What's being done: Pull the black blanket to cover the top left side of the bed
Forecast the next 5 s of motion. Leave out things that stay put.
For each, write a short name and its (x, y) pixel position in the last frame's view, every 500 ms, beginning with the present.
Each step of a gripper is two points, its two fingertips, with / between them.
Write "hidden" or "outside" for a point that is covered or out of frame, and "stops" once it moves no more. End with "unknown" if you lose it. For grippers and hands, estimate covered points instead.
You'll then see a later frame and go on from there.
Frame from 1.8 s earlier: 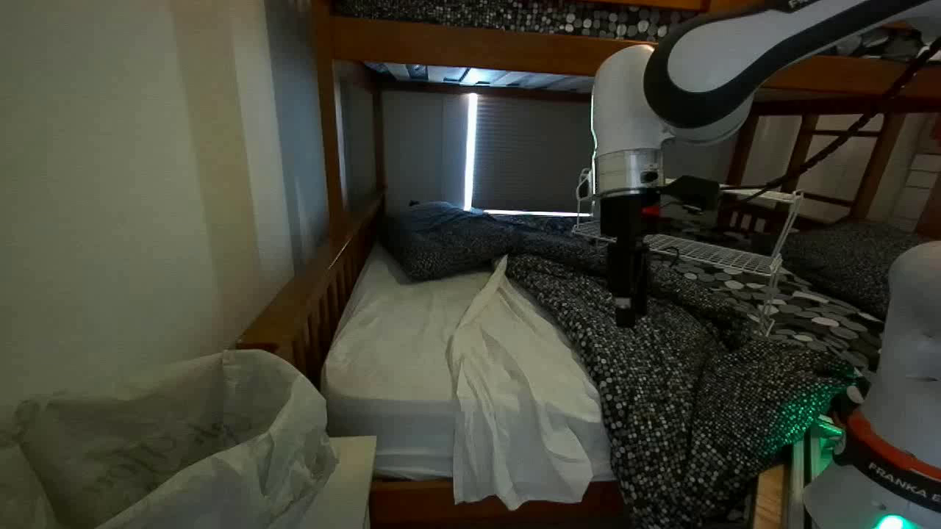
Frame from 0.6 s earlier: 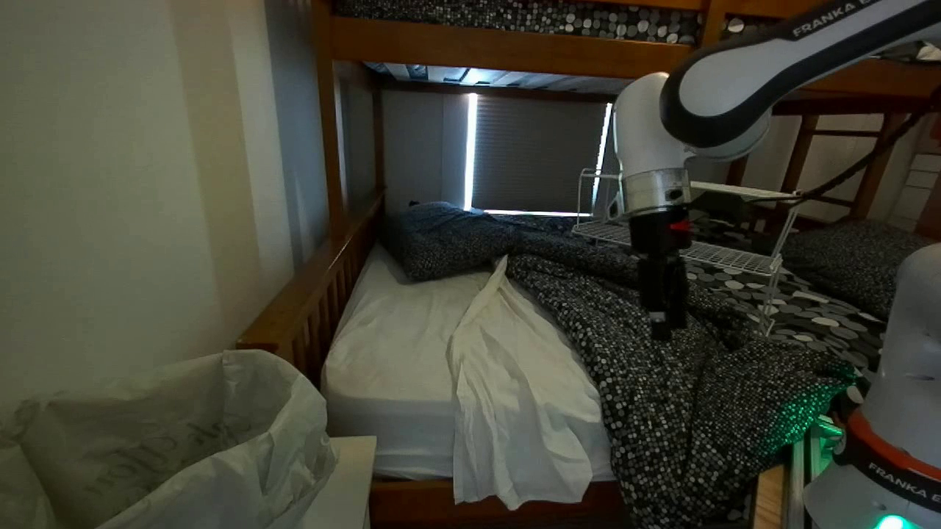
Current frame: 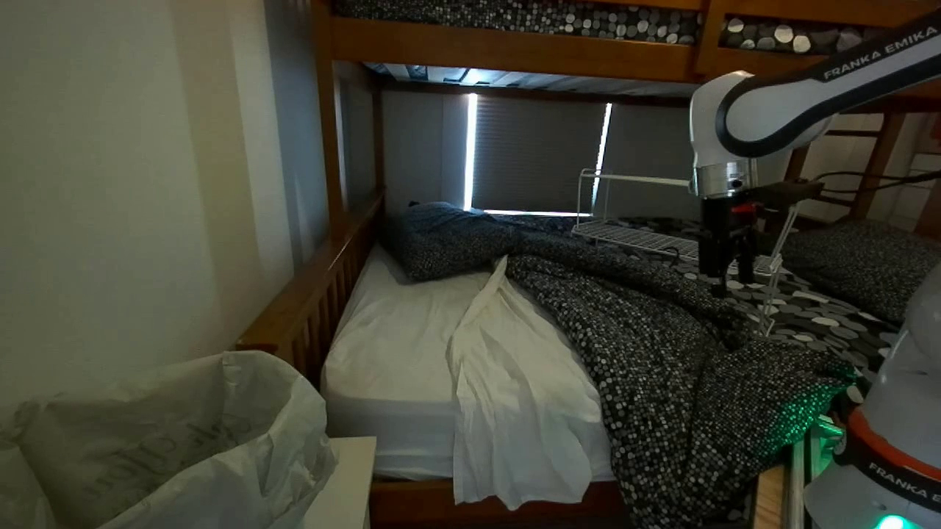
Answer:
gripper: (745, 284)/(721, 297) (773, 282)/(744, 294) (772, 284)/(743, 297) (790, 321)/(761, 335) (819, 339)/(793, 359) (813, 357)/(783, 373) (770, 367)/(756, 371) (742, 348)/(740, 348) (682, 282)/(680, 283) (610, 243)/(609, 245) (598, 240)/(598, 242)

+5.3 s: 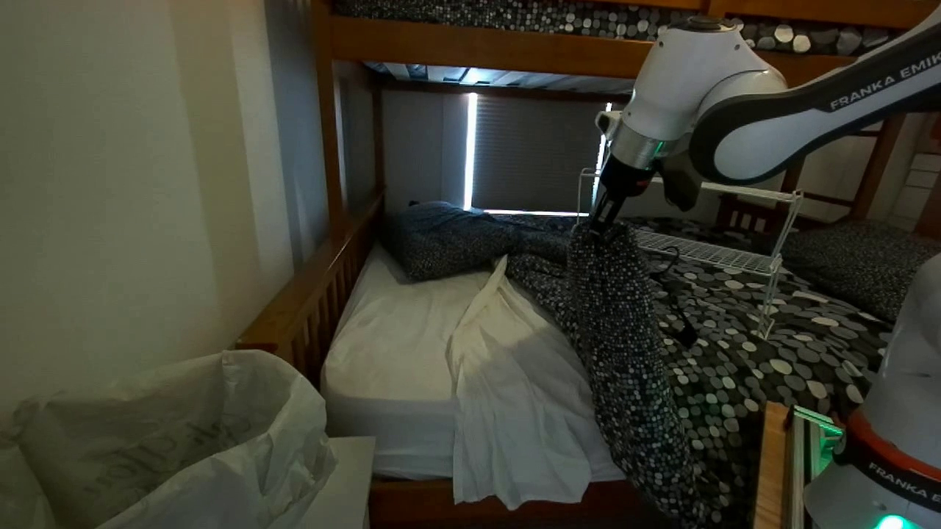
black dotted blanket: (701, 336) (686, 324) (667, 328) (648, 333) (644, 334) (634, 339) (621, 348) (613, 357) (615, 382) stops
gripper: (593, 238)/(592, 240) (506, 204)/(506, 207) (421, 222)/(421, 224) (353, 272)/(353, 275) (344, 276)/(344, 279) (340, 300)/(340, 303) (315, 340)/(315, 344) (294, 354)/(295, 363) (202, 294)/(192, 334) (301, 303)/(281, 342) (392, 253)/(365, 275)

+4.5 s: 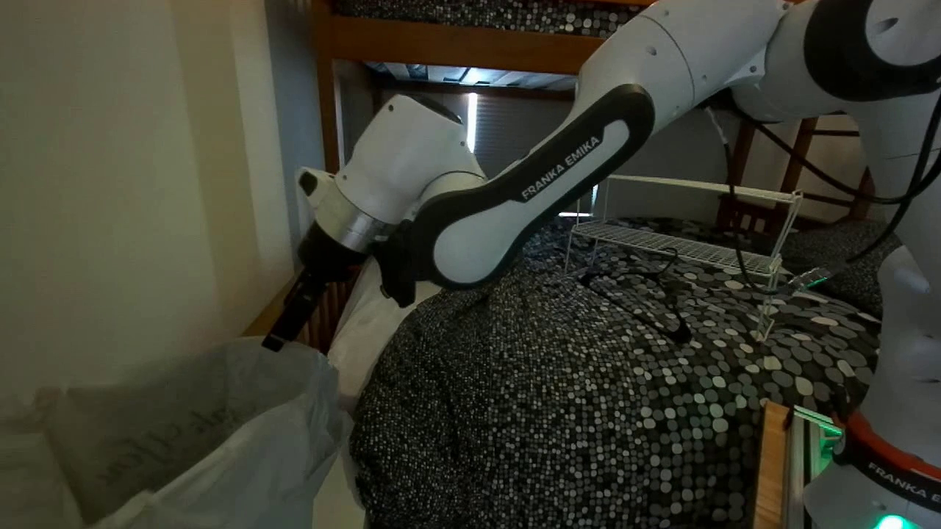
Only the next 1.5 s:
gripper: (293, 305)/(274, 345) (387, 255)/(360, 279) (433, 337)/(408, 368) (549, 395)/(535, 437)

